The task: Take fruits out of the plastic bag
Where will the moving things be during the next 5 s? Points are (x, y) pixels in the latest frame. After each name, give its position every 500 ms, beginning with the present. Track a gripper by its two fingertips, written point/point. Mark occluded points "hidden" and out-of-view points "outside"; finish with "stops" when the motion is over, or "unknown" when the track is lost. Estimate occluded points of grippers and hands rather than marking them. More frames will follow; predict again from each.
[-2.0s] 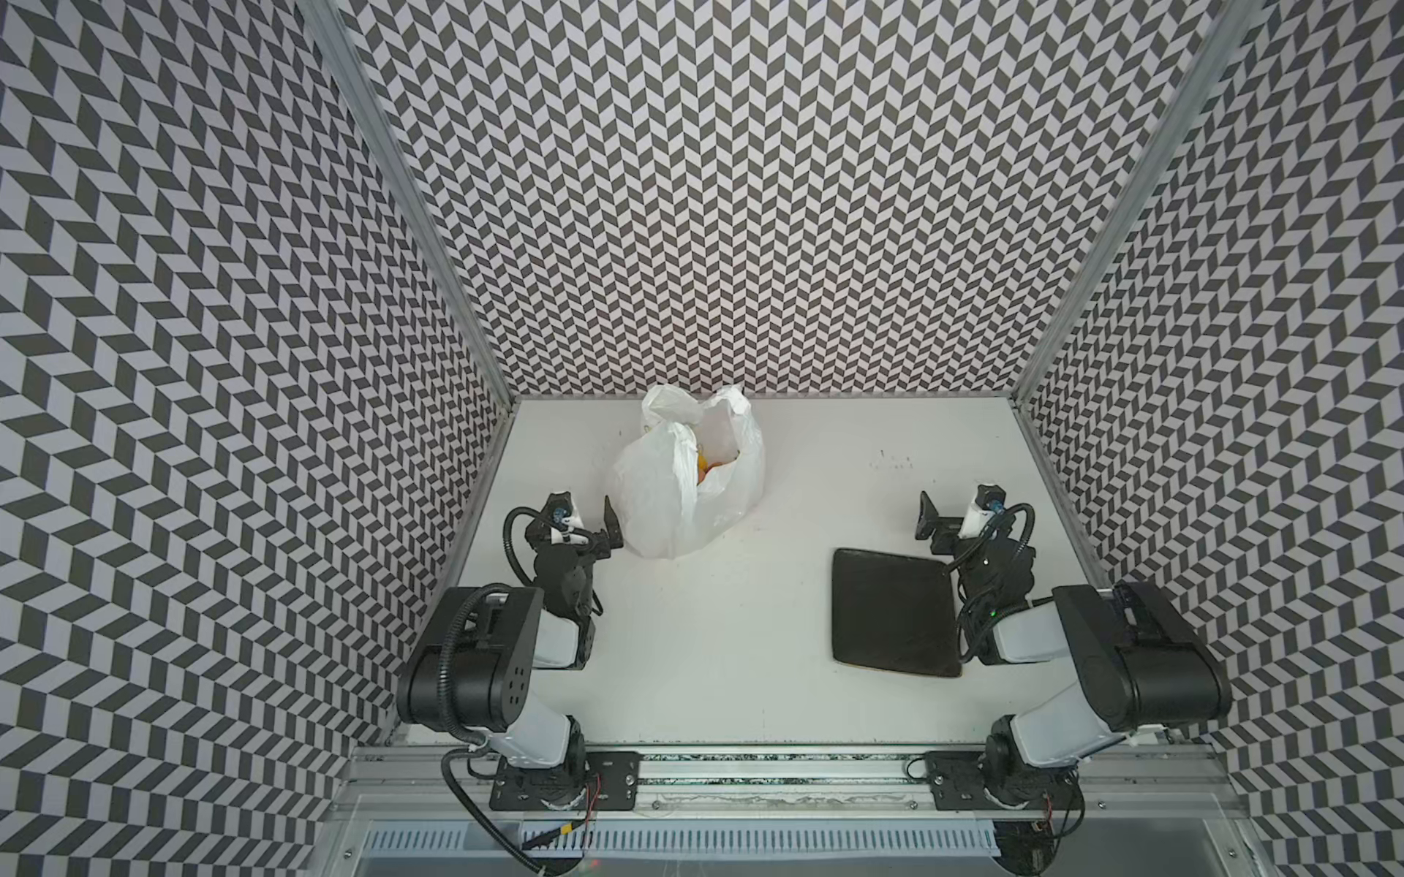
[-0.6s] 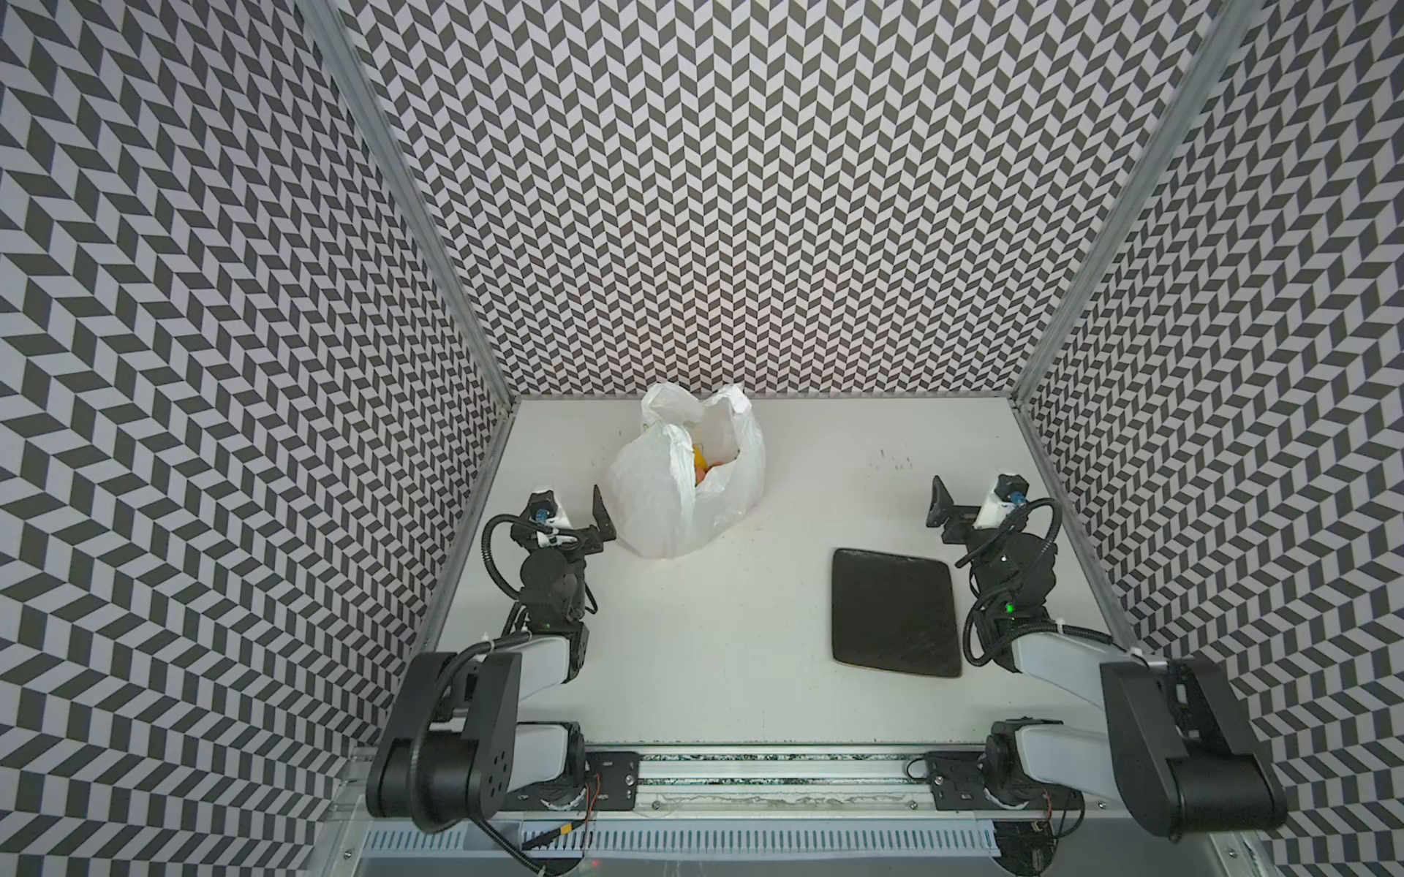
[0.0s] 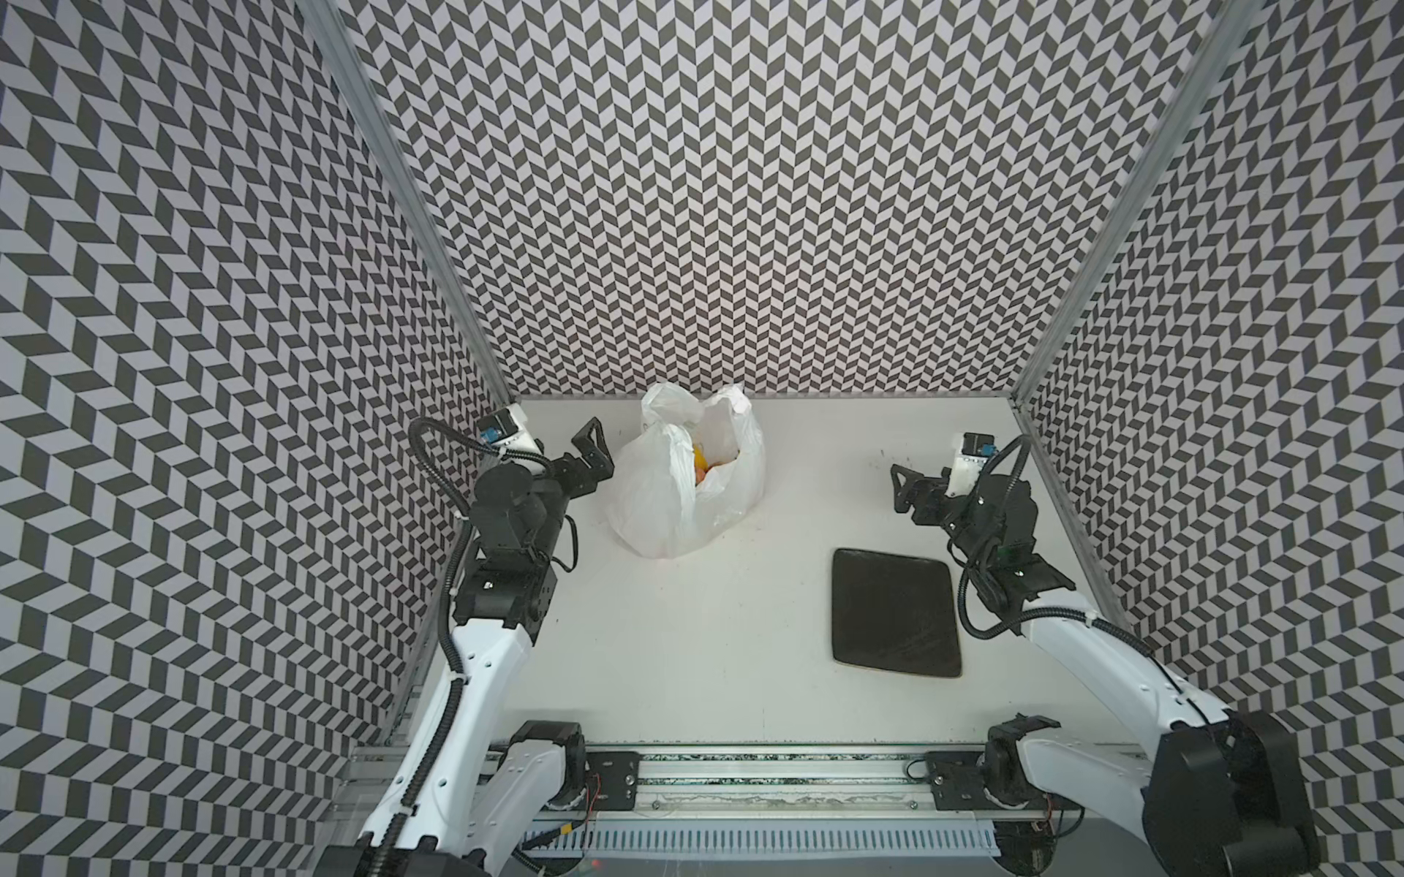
white plastic bag: (687, 474) (687, 474) (688, 474) (689, 474) (692, 476) (697, 485) (704, 513) stops
yellow lemon with leaves: (700, 465) (700, 465) (697, 464) (695, 463) (693, 463) (691, 473) (693, 504) stops
robot's left gripper: (543, 441)/(597, 421) (621, 455)/(672, 432) (659, 459)/(704, 439) (674, 461)/(679, 459) (669, 469)/(670, 469) (645, 512)/(646, 512) (639, 594)/(641, 593) (665, 577)/(667, 576) (666, 569)/(668, 568) (654, 553)/(655, 553) (645, 584)/(646, 583)
robot's right gripper: (893, 468)/(938, 471) (872, 472)/(917, 475) (870, 475)/(916, 479) (781, 453)/(825, 439) (738, 422)/(772, 406) (762, 422)/(762, 422) (797, 508)/(797, 508) (795, 491)/(822, 477) (718, 552)/(731, 537) (693, 525)/(709, 518) (718, 538)/(739, 528)

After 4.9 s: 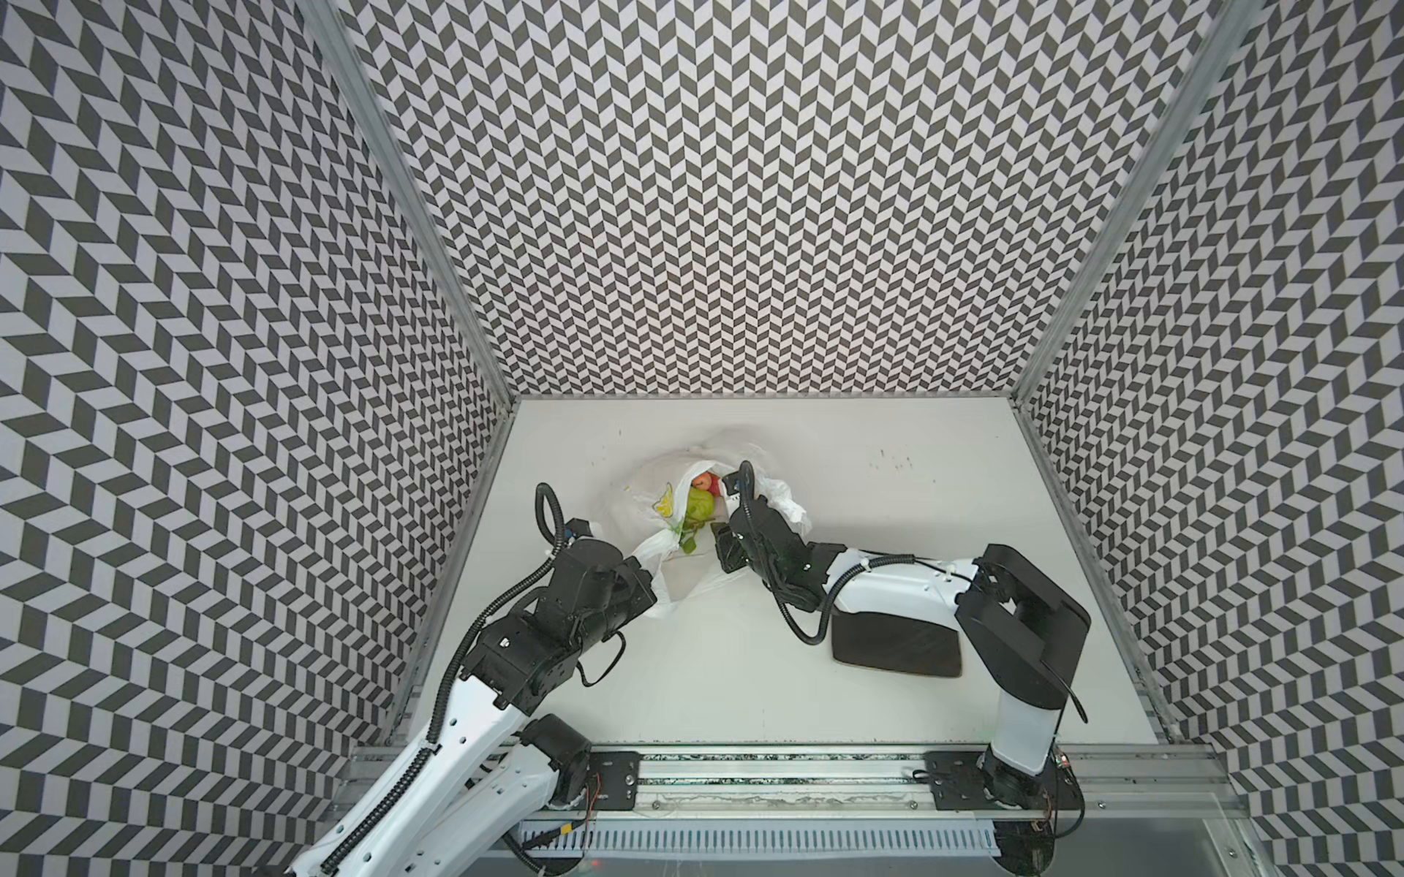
yellow lemon with leaves: (691, 511) (691, 515) (691, 517) (691, 517) (691, 517) (691, 517) (691, 517) (693, 513) (703, 517) (735, 543) (798, 547)
robot's right gripper: (712, 526)/(732, 518) (708, 549)/(729, 531) (711, 540)/(725, 513) (709, 529)/(717, 506) (708, 540)/(712, 525) (703, 539)/(706, 527) (702, 534)/(702, 533) (706, 524)/(706, 523) (731, 539)/(731, 538) (771, 574)/(772, 573) (827, 601)/(828, 601)

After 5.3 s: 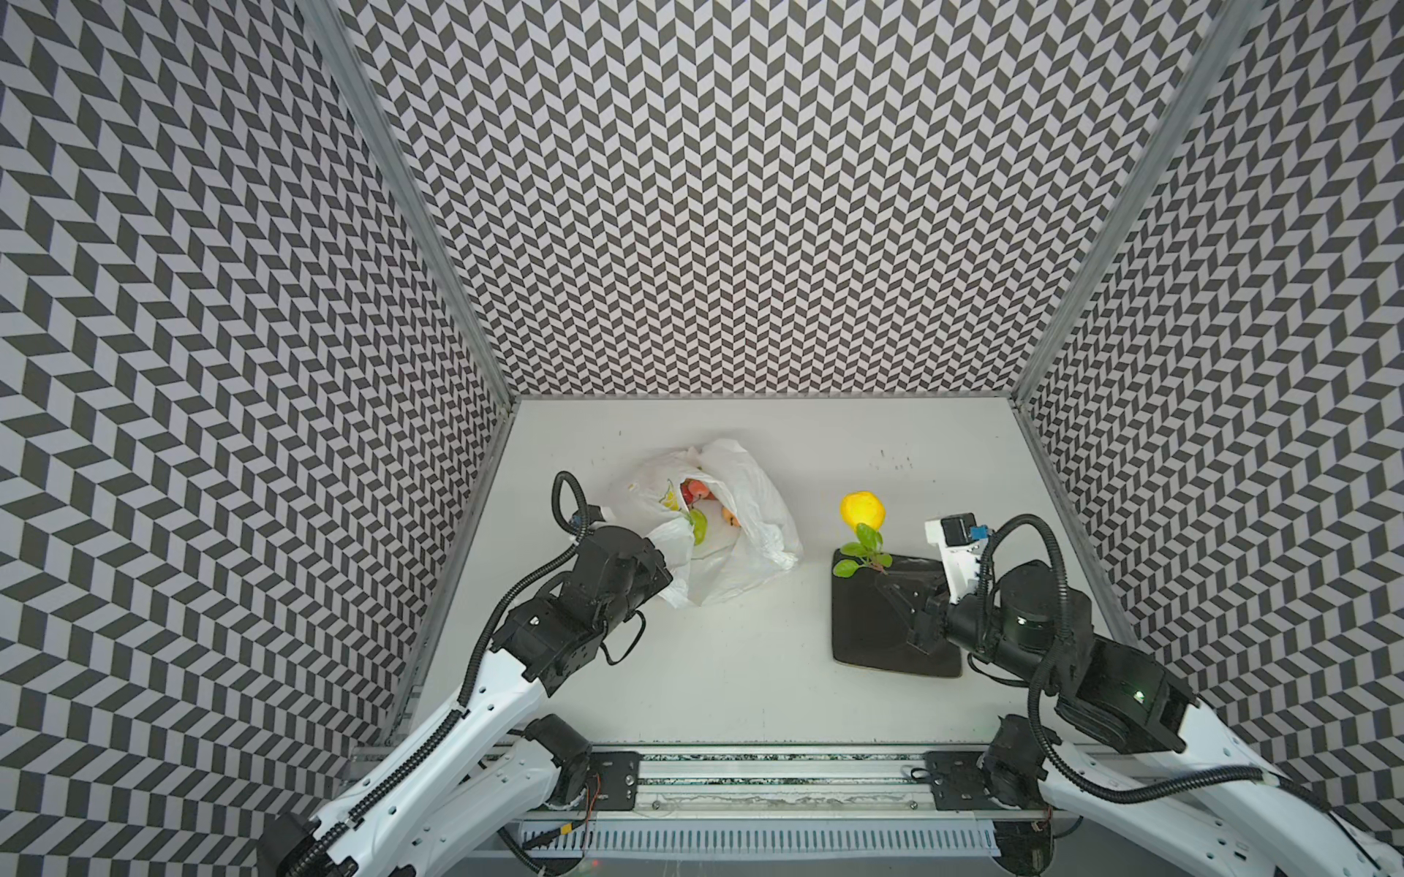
yellow lemon with leaves: (862, 524) (870, 581) (869, 604) stops
robot's left gripper: (660, 555)/(661, 554) (660, 556)/(661, 556) (658, 556)/(660, 556) (658, 556)/(659, 555) (655, 561)/(656, 560) (651, 574)/(652, 573) (648, 584)/(649, 583) stops
robot's right gripper: (876, 579)/(877, 579) (875, 631)/(876, 631) (871, 645)/(883, 647) (870, 608)/(908, 619) (776, 594)/(800, 578) (696, 561)/(720, 547) (675, 522)/(709, 517) (672, 532)/(707, 532) (667, 515)/(705, 520) stops

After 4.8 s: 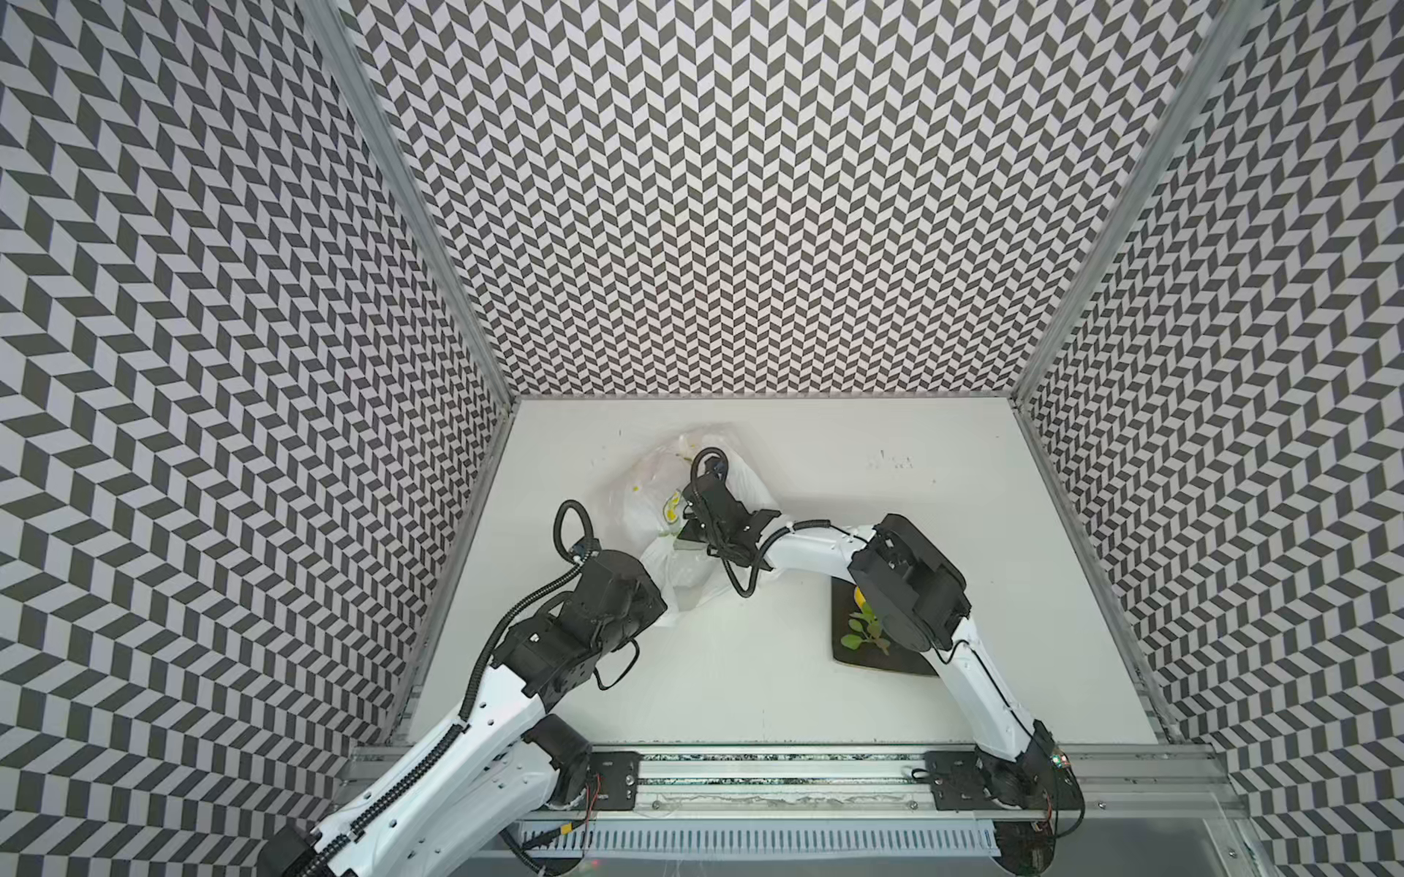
green pear: (684, 522) (682, 522) (696, 532) (722, 553) (755, 577) (829, 557) (868, 557) (860, 553) stops
robot's right gripper: (668, 508)/(702, 515) (671, 513)/(699, 516) (684, 529)/(713, 527) (714, 555)/(743, 546) (749, 584)/(774, 569) (824, 558)/(851, 550) (867, 554)/(894, 557) (850, 548)/(874, 550) stops

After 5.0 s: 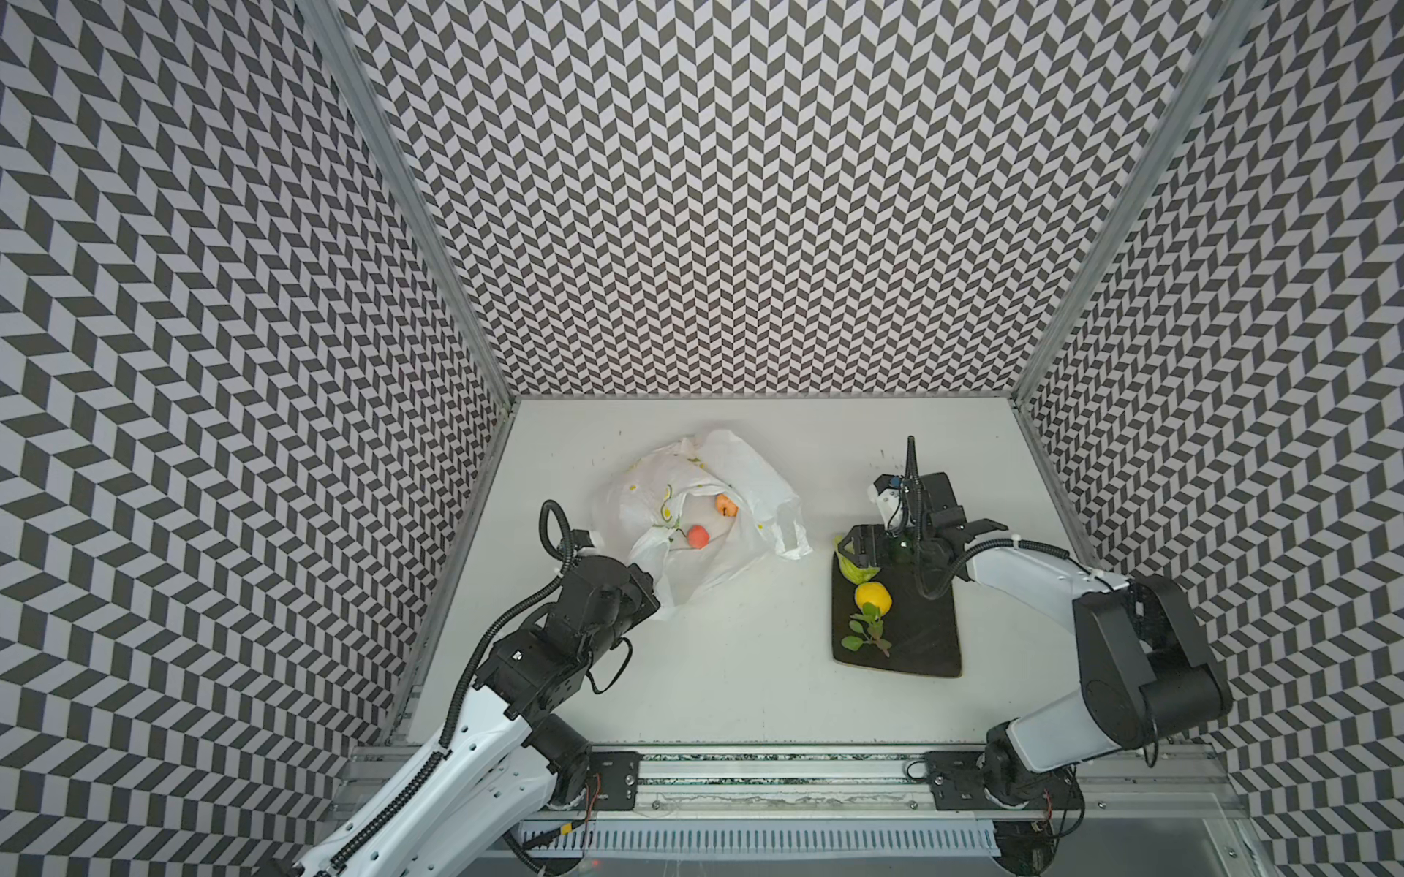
robot's right gripper: (839, 548)/(871, 547) (837, 506)/(871, 499) (720, 555)/(752, 537) (683, 550)/(715, 538) (714, 507)/(741, 503) (714, 503)/(733, 501) (703, 498)/(728, 497) (693, 479)/(721, 478) (695, 485)/(726, 477) (701, 497)/(730, 483) (706, 514)/(729, 500)

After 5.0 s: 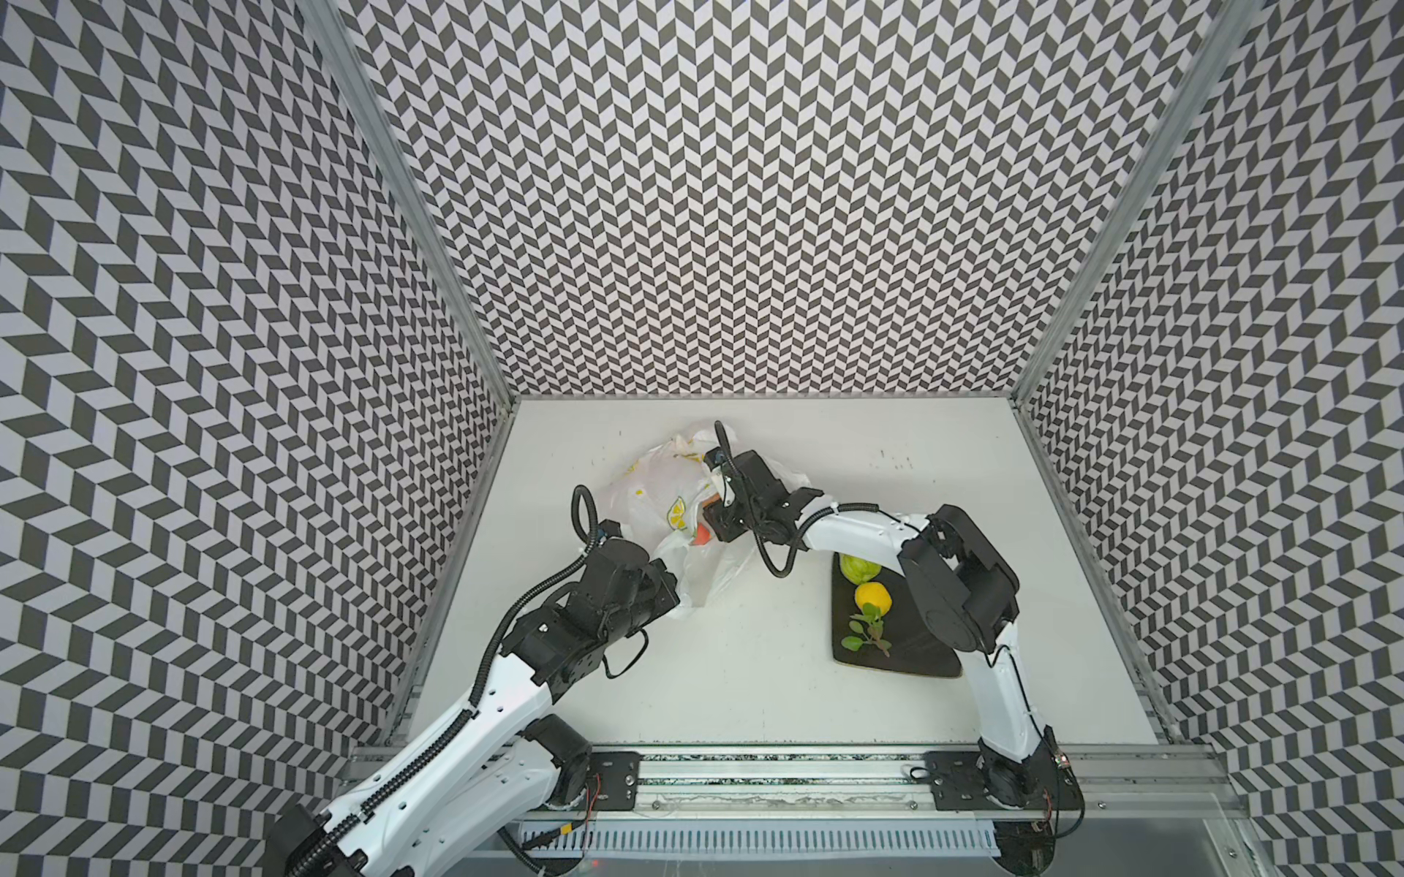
dark red apple: hidden hidden hidden hidden hidden hidden (735, 504) (790, 537) (913, 545) hidden hidden
robot's right gripper: (706, 514)/(729, 500) (703, 502)/(732, 490) (704, 499)/(737, 498) (701, 489)/(734, 492) (710, 496)/(734, 497) (717, 498)/(741, 499) (724, 524)/(748, 522) (776, 545)/(802, 540) (901, 540)/(931, 547) (910, 622)/(938, 630) (896, 641)/(924, 651)

